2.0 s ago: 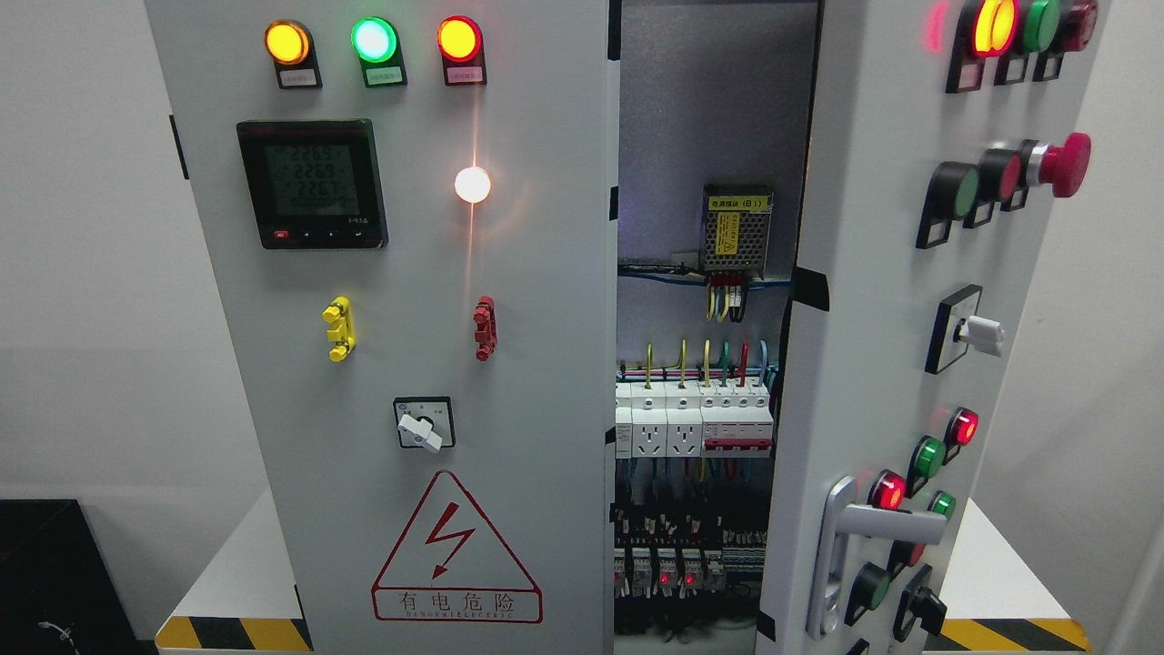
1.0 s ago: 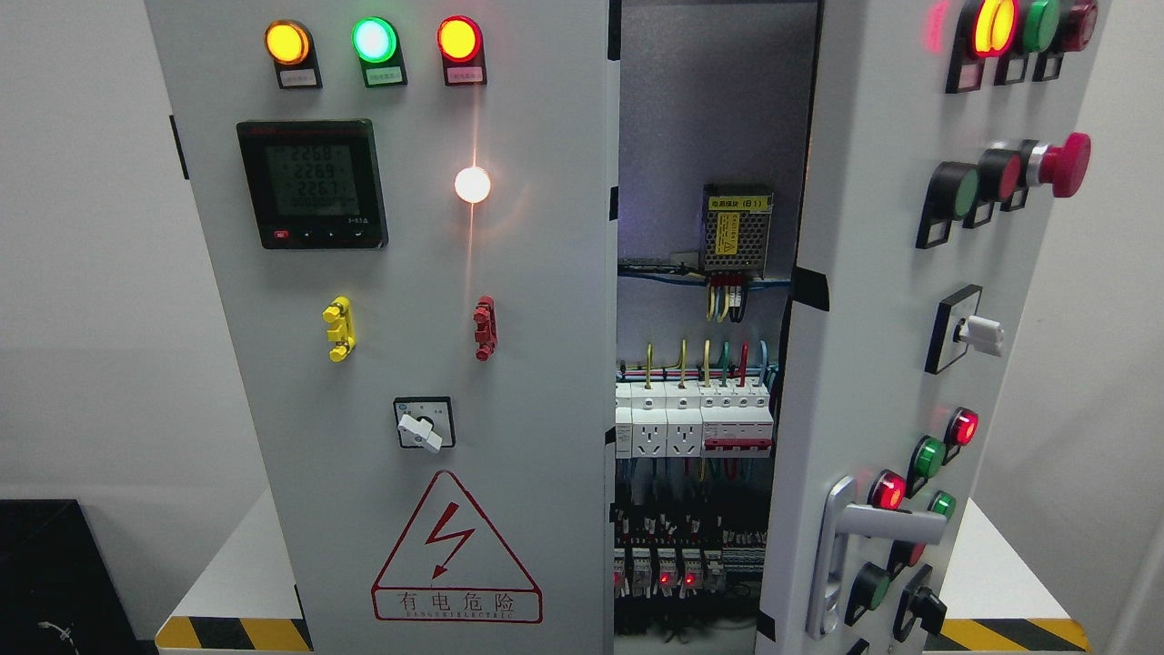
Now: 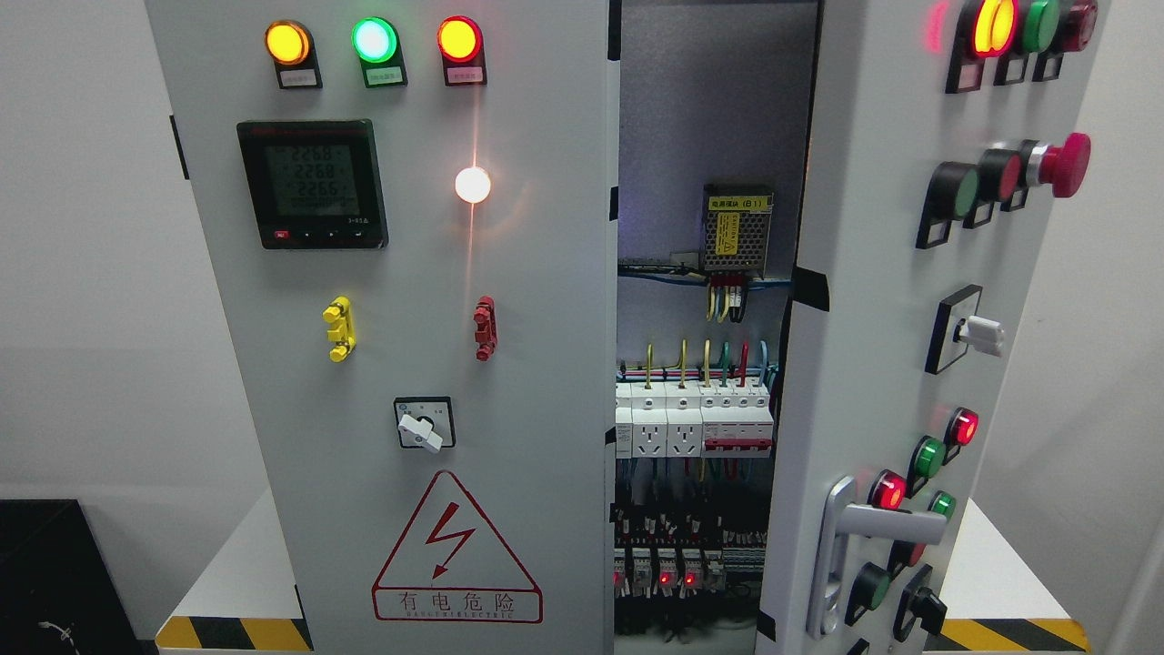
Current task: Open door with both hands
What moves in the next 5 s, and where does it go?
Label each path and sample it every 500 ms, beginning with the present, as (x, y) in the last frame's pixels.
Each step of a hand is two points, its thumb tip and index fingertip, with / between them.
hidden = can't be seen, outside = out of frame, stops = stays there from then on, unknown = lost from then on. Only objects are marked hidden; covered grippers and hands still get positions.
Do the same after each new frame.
left hand: outside outside outside outside outside outside outside (444, 613)/(548, 505) (500, 526)/(600, 429) (525, 441)/(643, 350) (552, 372)/(694, 294)

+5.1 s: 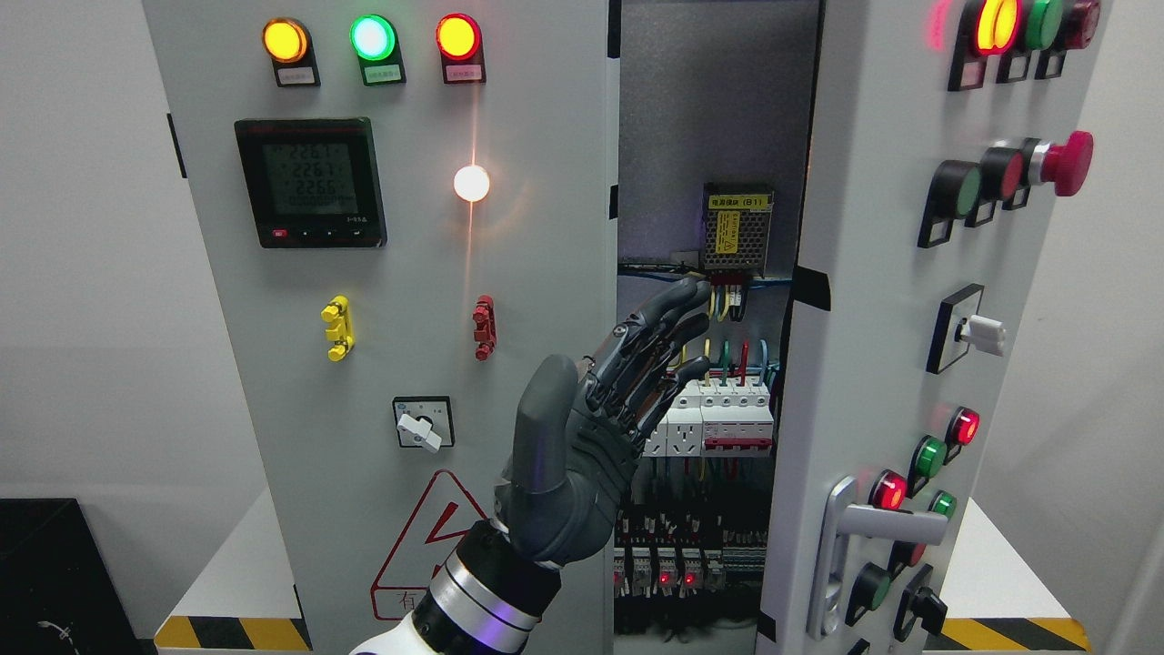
grey cabinet door with handle and push buttons: (913, 327) (913, 327) (913, 327) (920, 327) (940, 327) (970, 327) (1005, 330) (1044, 337) (1056, 340) (1067, 343) (1078, 346)
left hand: (558, 358)/(706, 284) (624, 334)/(768, 270) (678, 332)/(799, 292) (698, 330)/(805, 306) (716, 332)/(838, 301) (767, 345)/(888, 314) (846, 384)/(951, 354) (925, 413)/(1034, 380) (1008, 421)/(1081, 393) (1090, 429)/(1127, 405) (1158, 438)/(1162, 419)

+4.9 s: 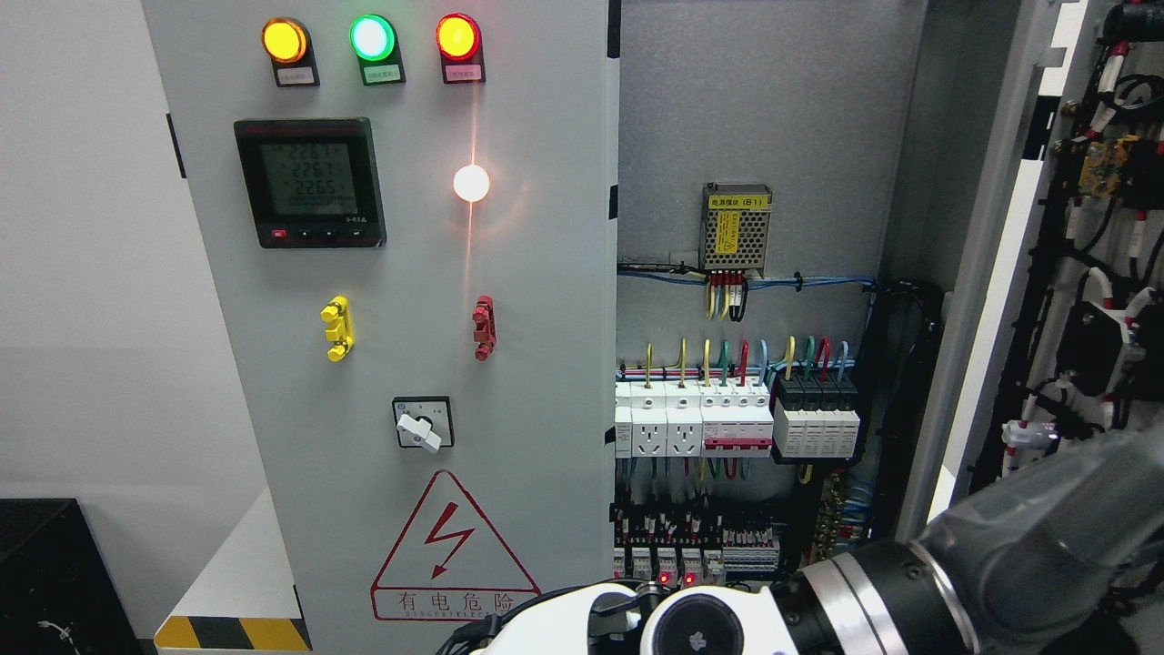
left hand: (1157, 435)/(1162, 415) (1162, 449)/(1162, 437) (1162, 468)/(1162, 451) (1162, 473)/(1162, 455) (1152, 452)/(1162, 432) (1039, 421)/(1115, 419) (749, 481)/(879, 472) (657, 544)/(778, 535) outside outside outside

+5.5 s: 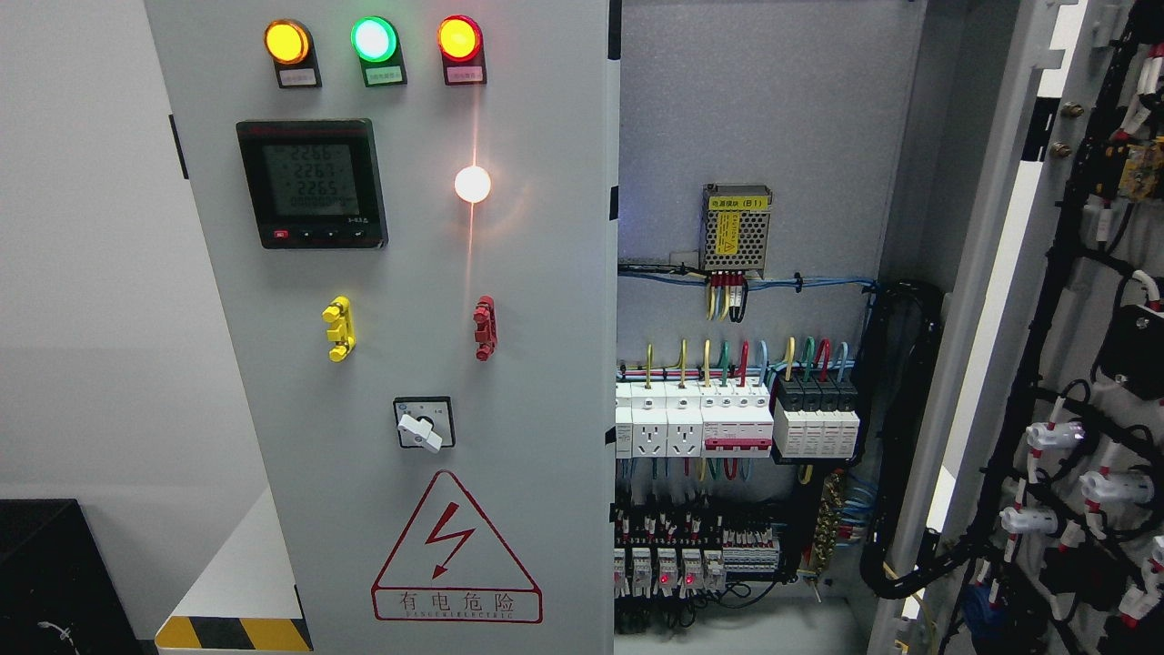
right hand: outside outside outside outside outside outside (792, 646)/(748, 600) (765, 598)/(720, 524) (732, 521)/(692, 463) (707, 461)/(668, 414) (687, 413)/(648, 377)

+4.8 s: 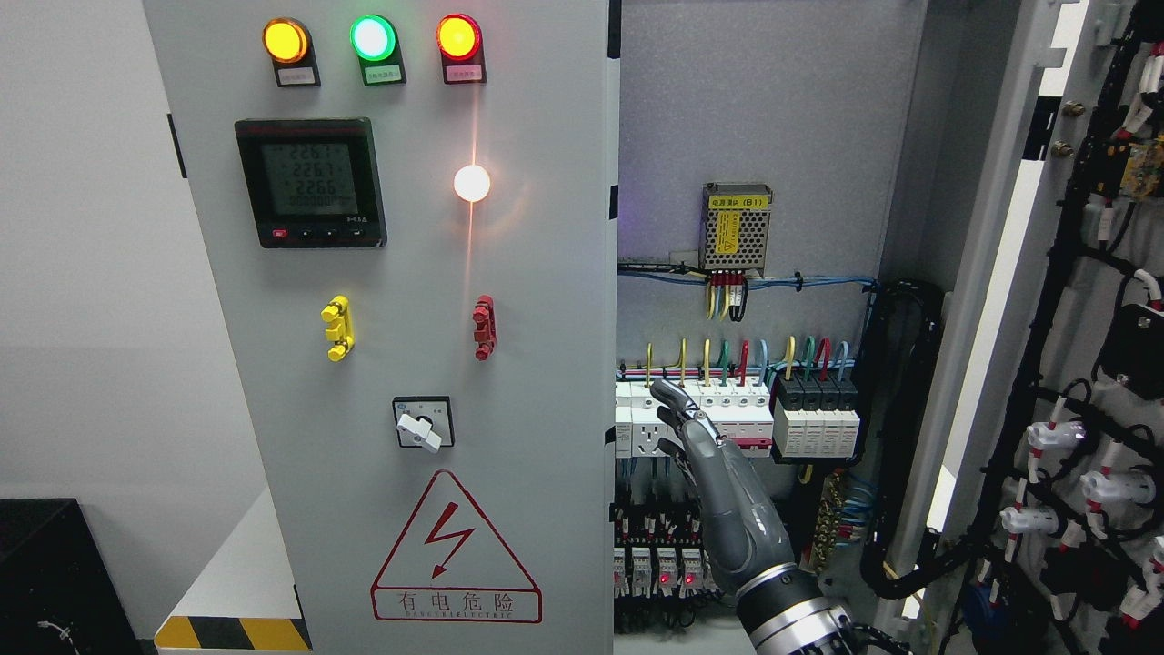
right hand: (691, 424)/(653, 384) (679, 391)/(644, 361) (668, 366)/(635, 343) (662, 356)/(626, 337) (657, 350)/(615, 335) (647, 347)/(606, 335) (644, 342)/(598, 332) (653, 337)/(597, 327) stops

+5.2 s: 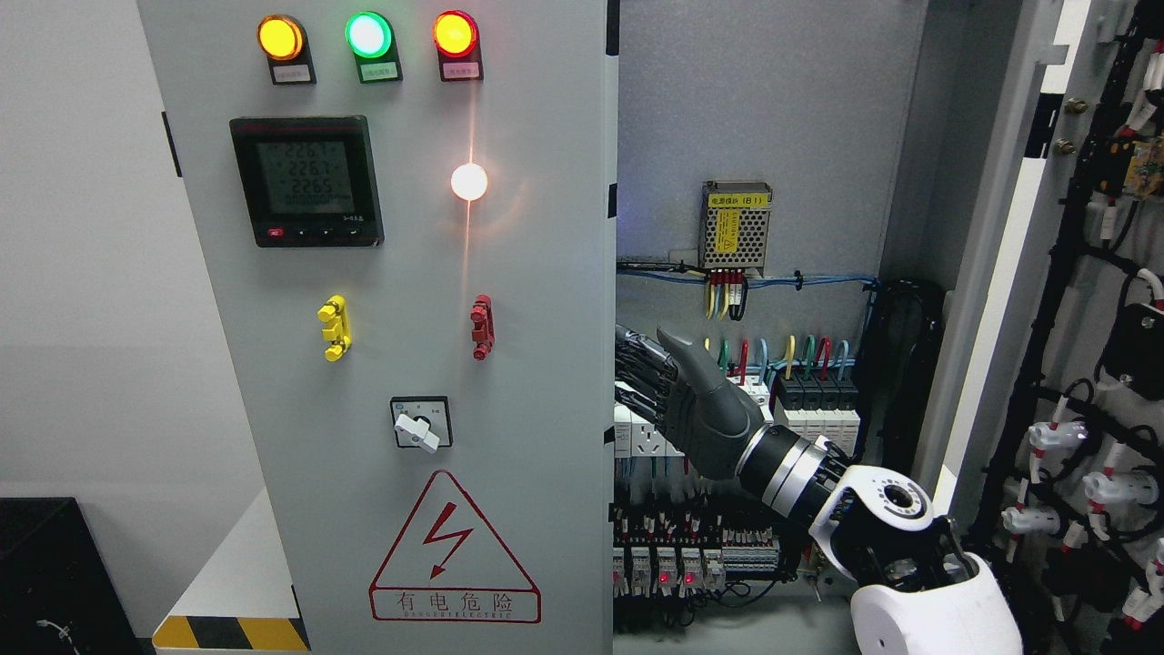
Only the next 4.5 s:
grey cabinet door with meter and warning sign: (406, 317) (404, 317) (397, 317) (355, 317) (254, 316) (159, 313) (147, 313) stops
right hand: (658, 329)/(589, 322) (660, 327)/(589, 321) (658, 327)/(585, 322) (643, 334)/(565, 330) (641, 343)/(555, 341) (618, 373)/(531, 373) (575, 460)/(488, 460) (504, 574)/(419, 576) (448, 636)/(357, 642) outside

